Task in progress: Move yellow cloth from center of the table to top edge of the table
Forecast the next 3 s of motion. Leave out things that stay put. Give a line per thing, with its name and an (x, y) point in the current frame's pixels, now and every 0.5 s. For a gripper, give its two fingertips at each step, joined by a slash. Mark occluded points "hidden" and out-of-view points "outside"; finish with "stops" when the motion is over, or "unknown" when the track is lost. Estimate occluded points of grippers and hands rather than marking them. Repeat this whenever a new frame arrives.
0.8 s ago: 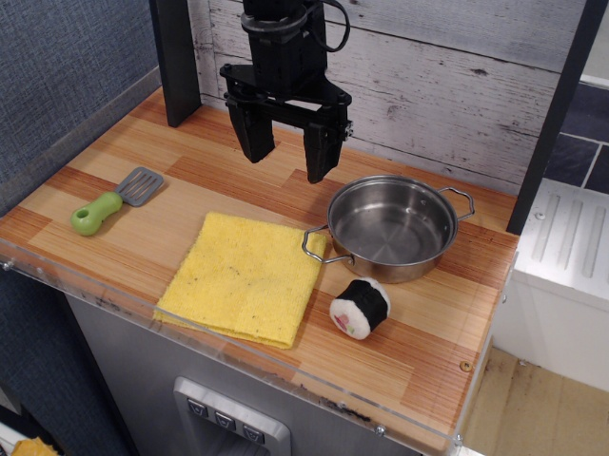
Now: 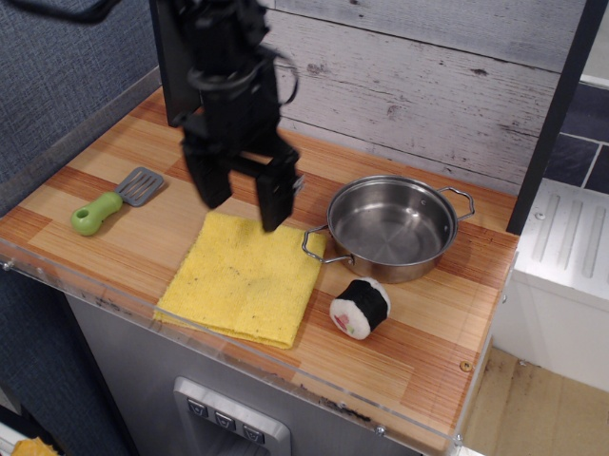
yellow cloth: (244, 279) (244, 279) (247, 276) (260, 227) (269, 208) (277, 190) (286, 171)
black gripper: (215, 205)/(271, 229) (193, 246)/(244, 279) (219, 270)/(267, 304) (231, 217)/(275, 247) (232, 184)/(278, 211) (234, 150)/(280, 174) (235, 116)/(283, 138)

